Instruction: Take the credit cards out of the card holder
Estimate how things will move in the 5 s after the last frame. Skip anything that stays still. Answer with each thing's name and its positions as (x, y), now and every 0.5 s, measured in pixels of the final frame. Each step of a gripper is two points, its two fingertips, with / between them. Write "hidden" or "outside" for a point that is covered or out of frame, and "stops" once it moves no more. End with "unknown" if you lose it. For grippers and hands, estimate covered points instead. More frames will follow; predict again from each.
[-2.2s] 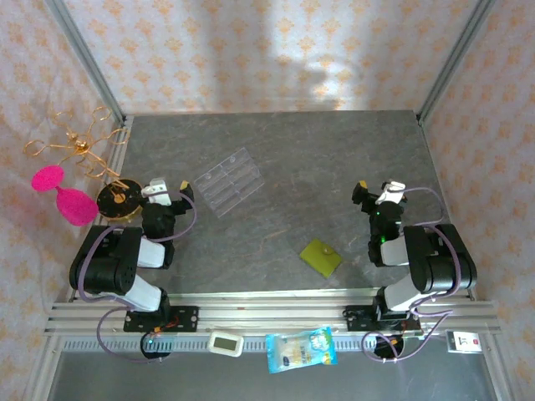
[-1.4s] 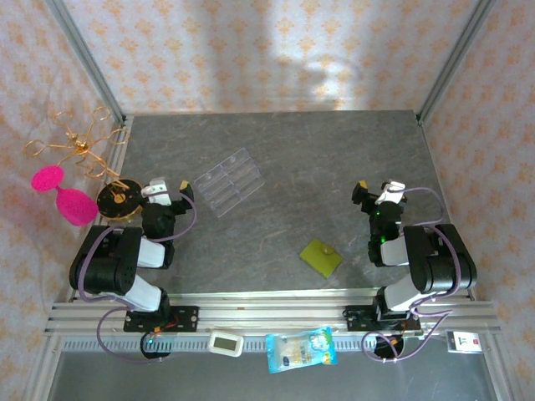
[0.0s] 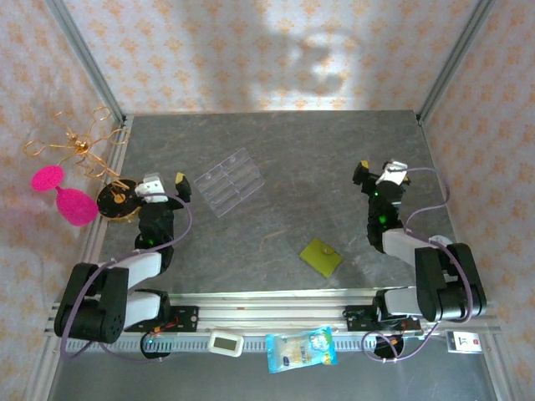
clear acrylic card stand: (230, 182) (230, 182) (230, 182) (230, 182) (231, 181) (235, 175) (257, 185) (275, 197) stops
robot's left gripper: (147, 181)/(178, 174) (140, 182)/(166, 170) (146, 181)/(163, 169) (165, 180)/(180, 173) (171, 180)/(183, 174) (172, 183)/(185, 176) (185, 184)/(197, 178) (191, 186)/(203, 181) (188, 186)/(201, 181) (187, 193)/(193, 182) (203, 200)/(210, 192)
robot's right gripper: (367, 163)/(396, 172) (351, 152)/(371, 169) (273, 168)/(286, 168) (254, 173)/(266, 172) (249, 167)/(259, 166) (259, 173)/(263, 173) (287, 188)/(290, 188) (303, 200)/(305, 201) (297, 199)/(313, 202) (310, 214)/(330, 219) (319, 242)/(337, 248)

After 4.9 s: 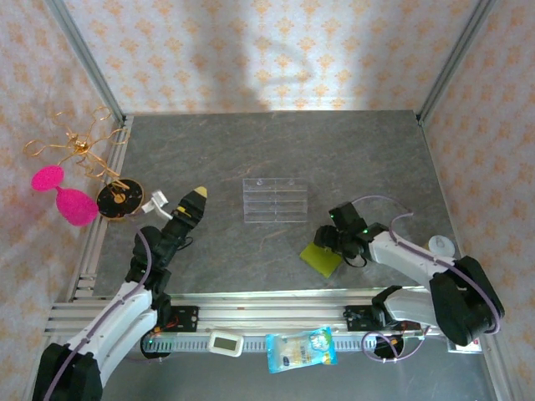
green card holder: (321, 257) (309, 263) (298, 267) (288, 257) (267, 230) (250, 208) (251, 208) (250, 206) (251, 207) (253, 208) (254, 211)
robot's left gripper: (197, 197)/(204, 189) (219, 219)/(229, 212) (223, 227)/(235, 221) (230, 225)/(241, 220) (235, 213)/(243, 213) (242, 208)/(246, 209) (248, 206)/(249, 206) (245, 203)/(246, 203) (246, 204)/(247, 204) (247, 205)/(248, 205) (251, 209)/(251, 209)
robot's right gripper: (320, 239)/(338, 246) (295, 261)/(313, 265) (302, 263)/(311, 264) (299, 253)/(299, 253) (274, 204)/(274, 204) (261, 205)/(261, 205) (260, 201)/(270, 200) (258, 196)/(272, 193) (259, 201)/(266, 199) (272, 196)/(272, 196) (282, 203)/(295, 200)

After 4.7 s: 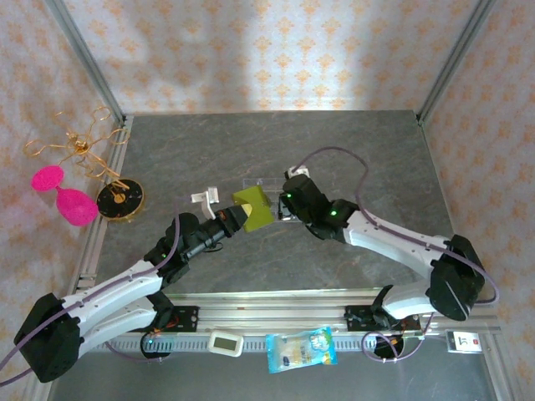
green card holder: (253, 208) (255, 213) (257, 218) (258, 222) (273, 254) (269, 253) (261, 245) (271, 245) stops
robot's left gripper: (248, 207)/(249, 206) (252, 209)/(252, 209) (251, 211)/(252, 211) (254, 220)/(255, 220) (265, 253)/(270, 252) (252, 242)/(262, 239) (238, 234)/(250, 232) (246, 240)/(252, 239) (266, 240)/(268, 240) (279, 245)/(279, 245) (261, 243)/(267, 242)
robot's right gripper: (284, 197)/(284, 197) (274, 201)/(286, 197) (269, 204)/(275, 203) (277, 215)/(277, 215) (289, 248)/(289, 248) (279, 242)/(279, 242) (277, 236)/(277, 236) (304, 247)/(304, 247) (299, 237)/(310, 237) (281, 238)/(290, 237) (291, 248)/(296, 248)

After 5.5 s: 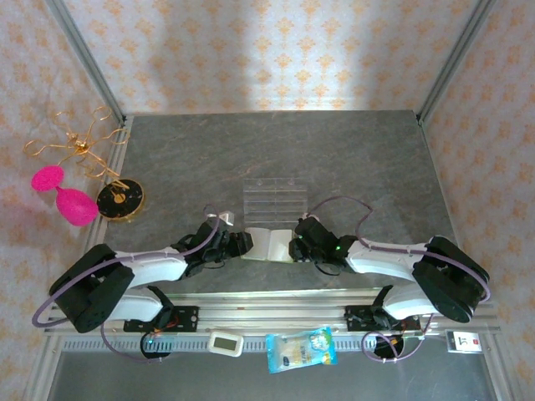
robot's left gripper: (242, 242)/(252, 240) (253, 246)/(260, 245) (262, 240)/(265, 239) (268, 236)/(270, 236) (267, 236)/(269, 236) (249, 241)/(255, 239) (260, 235)/(268, 235) (256, 244)/(262, 243) stops
robot's right gripper: (293, 247)/(297, 247) (294, 247)/(298, 247) (293, 248)/(297, 248) (292, 248)/(296, 248) (297, 248)/(303, 248) (297, 247)/(306, 246) (288, 239)/(297, 239) (283, 241)/(292, 242) (283, 241)/(292, 241) (284, 243)/(294, 243) (276, 242)/(285, 242)

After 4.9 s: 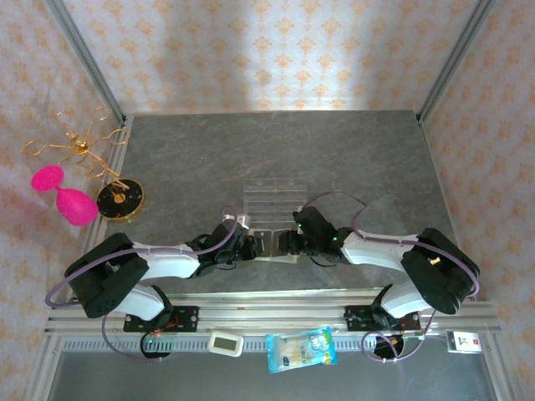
robot's left gripper: (258, 245)/(262, 245) (255, 246)/(260, 245) (228, 239)/(239, 236) (224, 237)/(236, 234) (228, 238)/(239, 236) (246, 247)/(249, 246) (269, 248)/(271, 248) (278, 248)/(282, 248) (252, 245)/(252, 245) stops
robot's right gripper: (281, 243)/(290, 244) (266, 240)/(275, 240) (248, 240)/(257, 238) (253, 240)/(264, 236) (262, 240)/(263, 240) (264, 247)/(264, 247) (273, 243)/(282, 241) (286, 235)/(293, 235) (264, 243)/(267, 243) (266, 248)/(269, 248) (267, 246)/(267, 246)

